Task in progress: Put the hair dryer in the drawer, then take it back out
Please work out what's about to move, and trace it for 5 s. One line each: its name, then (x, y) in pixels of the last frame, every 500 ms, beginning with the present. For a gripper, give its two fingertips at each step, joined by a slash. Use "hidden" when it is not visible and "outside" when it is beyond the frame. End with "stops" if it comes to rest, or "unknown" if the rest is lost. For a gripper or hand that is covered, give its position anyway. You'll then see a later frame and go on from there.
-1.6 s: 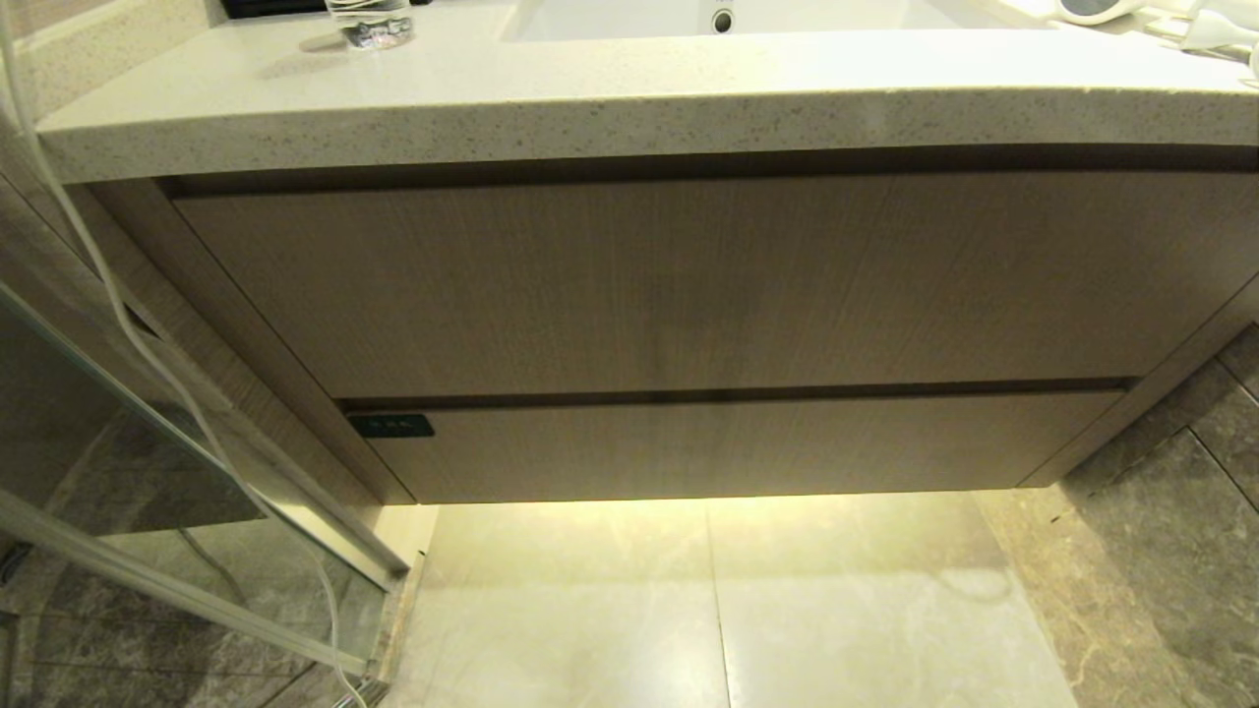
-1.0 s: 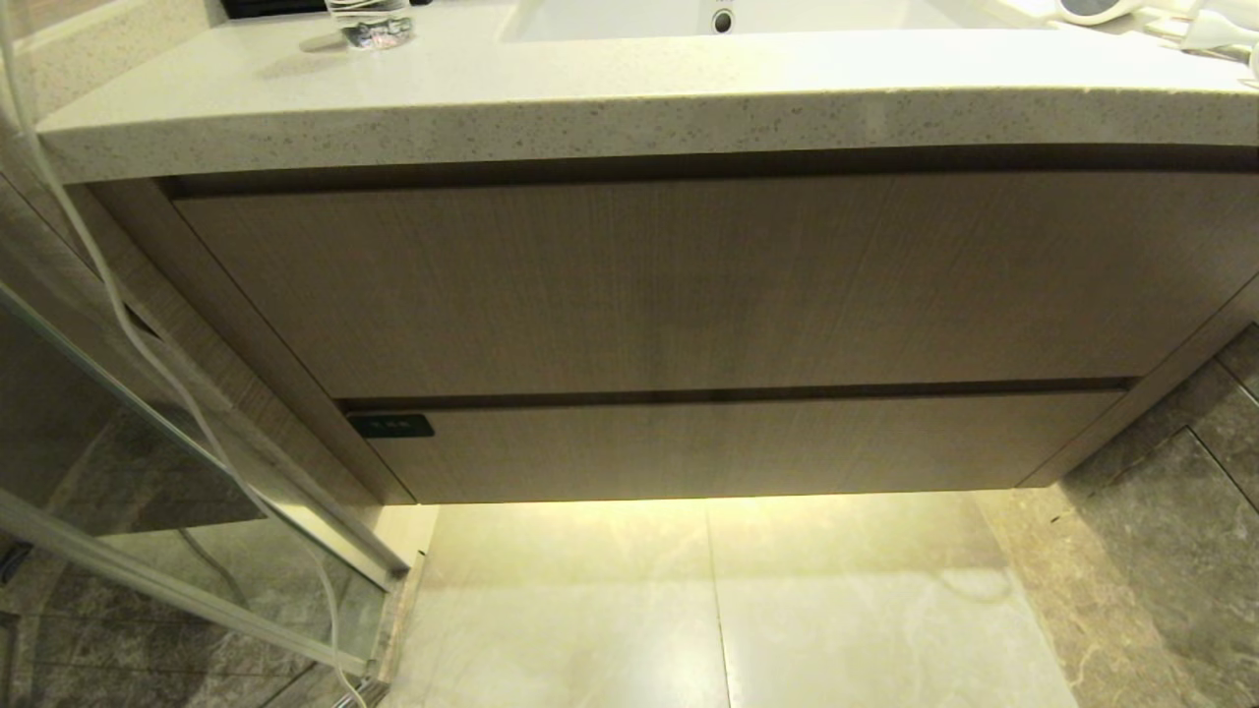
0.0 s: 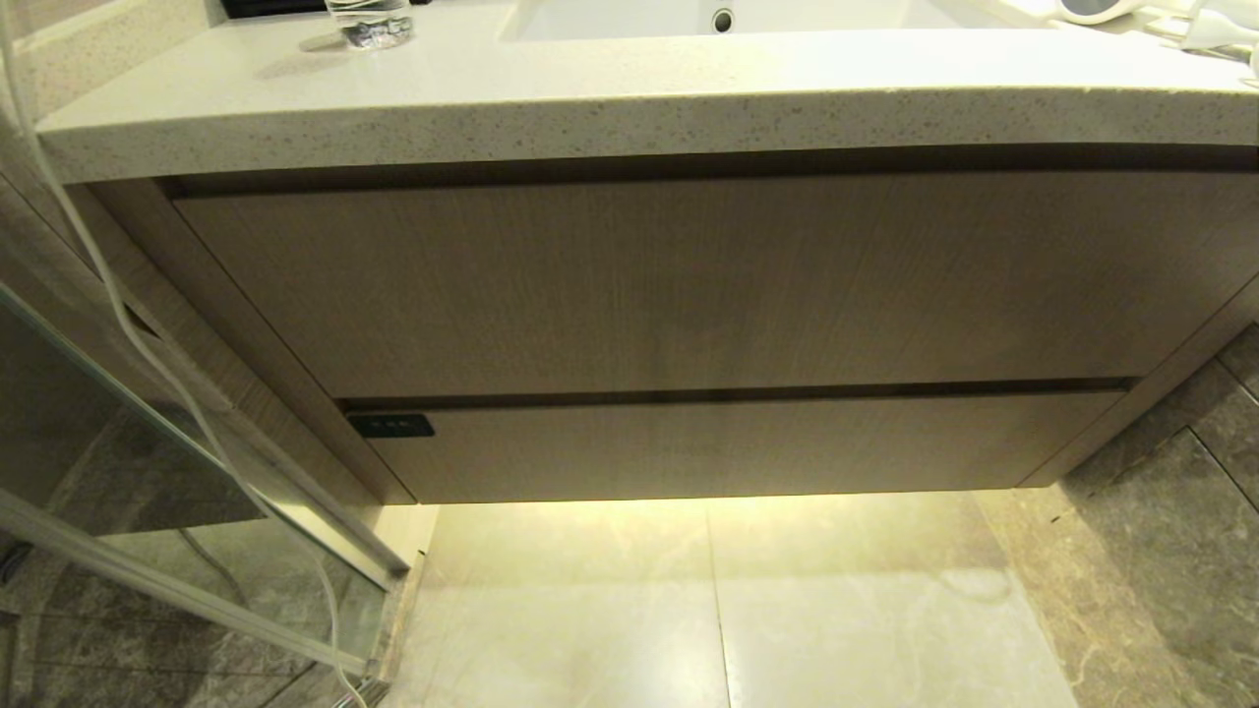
robot's right gripper: outside outside (1094, 515)/(1095, 513) (993, 480)/(994, 477) (855, 454)/(856, 451) (790, 475)/(807, 432) (797, 492)/(821, 422) (807, 485)/(827, 400) (802, 491)/(819, 401) (792, 490)/(805, 400) (784, 472)/(797, 385)

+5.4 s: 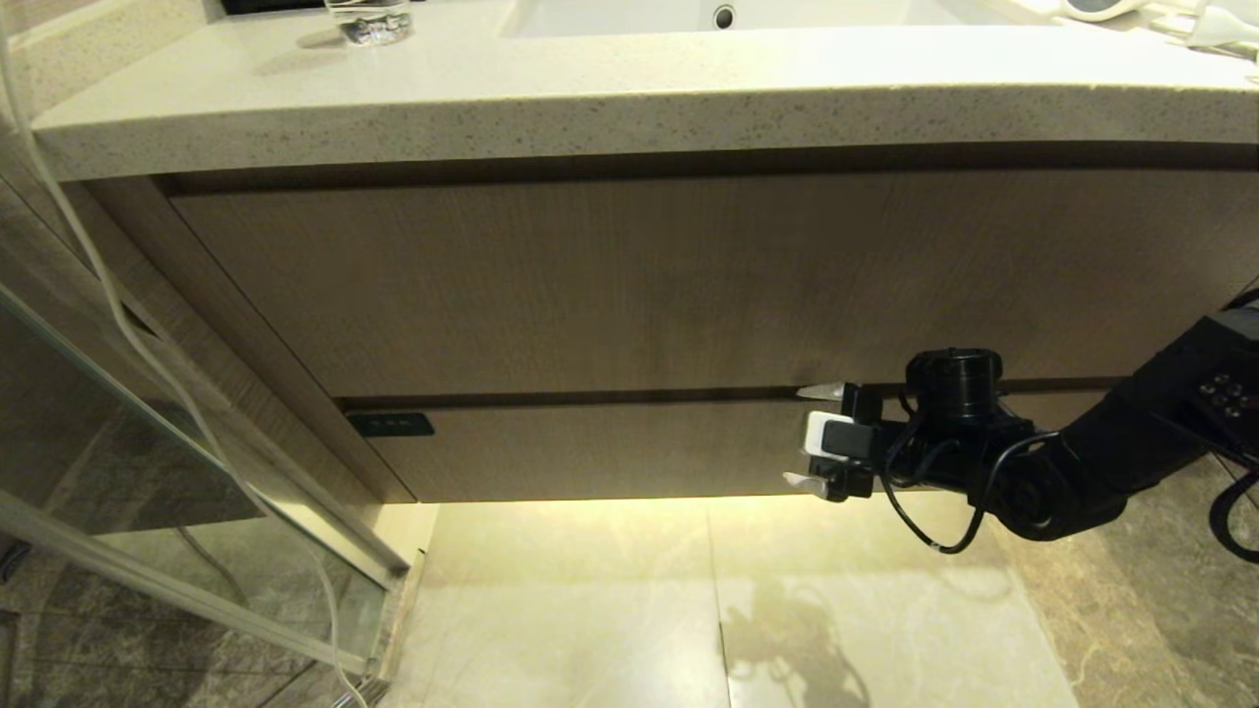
wooden drawer with green label: (732, 448) (732, 448) (732, 448) (732, 448) (732, 450) (732, 455) (735, 480) (739, 508) (744, 531) (751, 560) (756, 579)
robot's right gripper: (784, 465)/(797, 382) (781, 461)/(794, 381) (781, 464)/(793, 384) (778, 460)/(789, 382) (776, 462)/(785, 385) (783, 491)/(786, 411) (796, 504)/(796, 421) (838, 493)/(836, 397) (1026, 552)/(1019, 406) outside outside

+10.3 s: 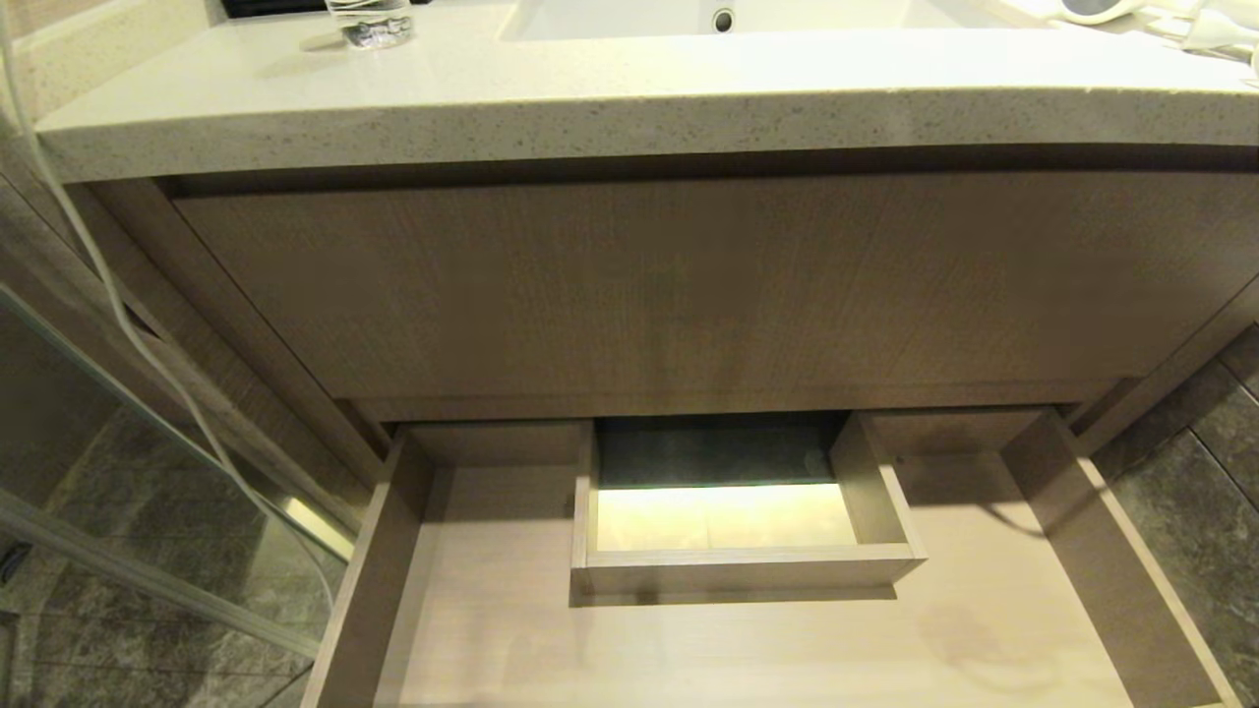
wooden drawer with green label: (757, 586) (757, 586) (757, 586) (757, 586) (757, 586) (757, 586) (756, 590) (749, 603) (741, 616) (734, 627) (730, 633)
white hair dryer: (1174, 12) (1174, 12) (1174, 12) (1174, 12) (1174, 12) (1174, 12) (1166, 28) (1140, 94) (1105, 173) (1062, 235) (1035, 271)

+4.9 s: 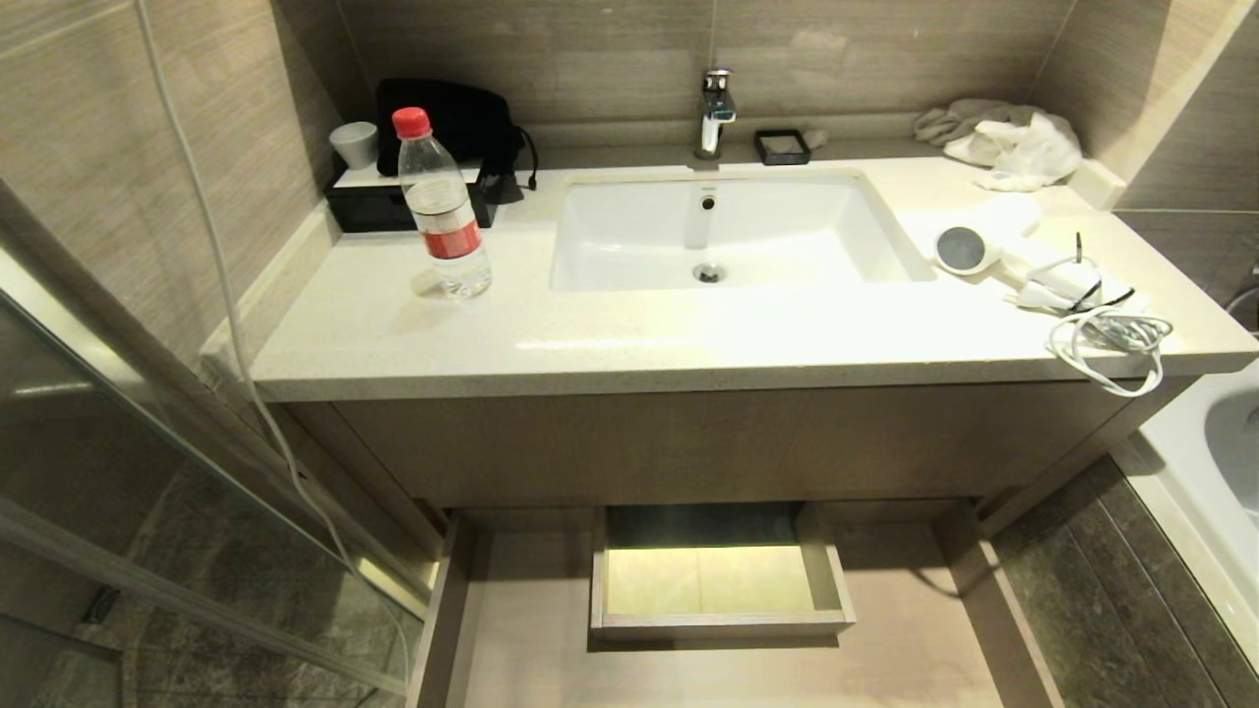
wooden drawer with green label: (730, 633) (730, 633) (732, 659) (732, 676) (732, 692) stops
white hair dryer: (1035, 271) (1035, 271) (1061, 294) (1082, 313) (1103, 332) (1113, 342) stops
robot's right gripper: outside outside outside outside outside (1125, 532)/(1127, 530) outside outside outside (1239, 360)/(1256, 348) (1162, 354)/(1220, 313)

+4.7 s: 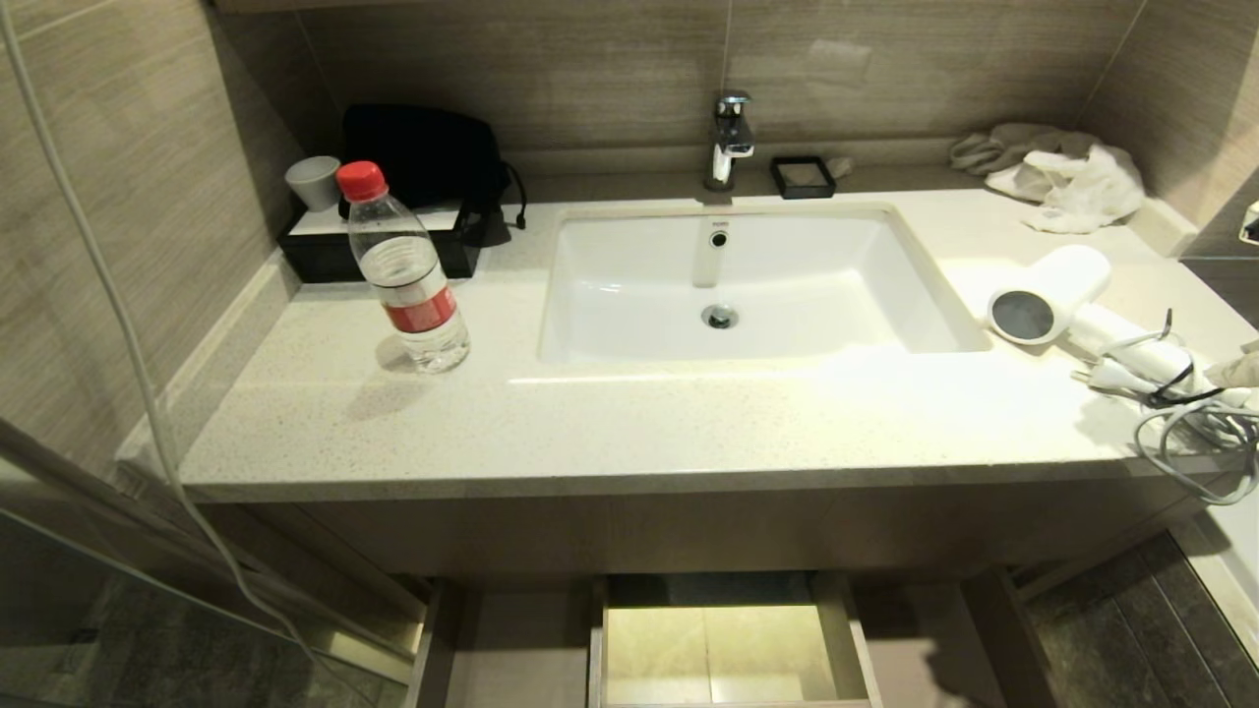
white hair dryer: (1113, 342) (1113, 342) (1113, 342) (1113, 342) (1113, 342) (1114, 342) (1126, 340) (1153, 332) (1184, 339) (1207, 375) (1231, 411)
robot's right gripper: (1214, 365)/(1250, 338) (1128, 337)/(1189, 291) (1084, 329)/(1148, 278) (1068, 348)/(1129, 295) (1056, 348)/(1118, 296) (1059, 344)/(1104, 306) (1078, 335)/(1101, 316) (1110, 326)/(1135, 304) (1154, 324)/(1184, 299) (1224, 343)/(1257, 313) outside

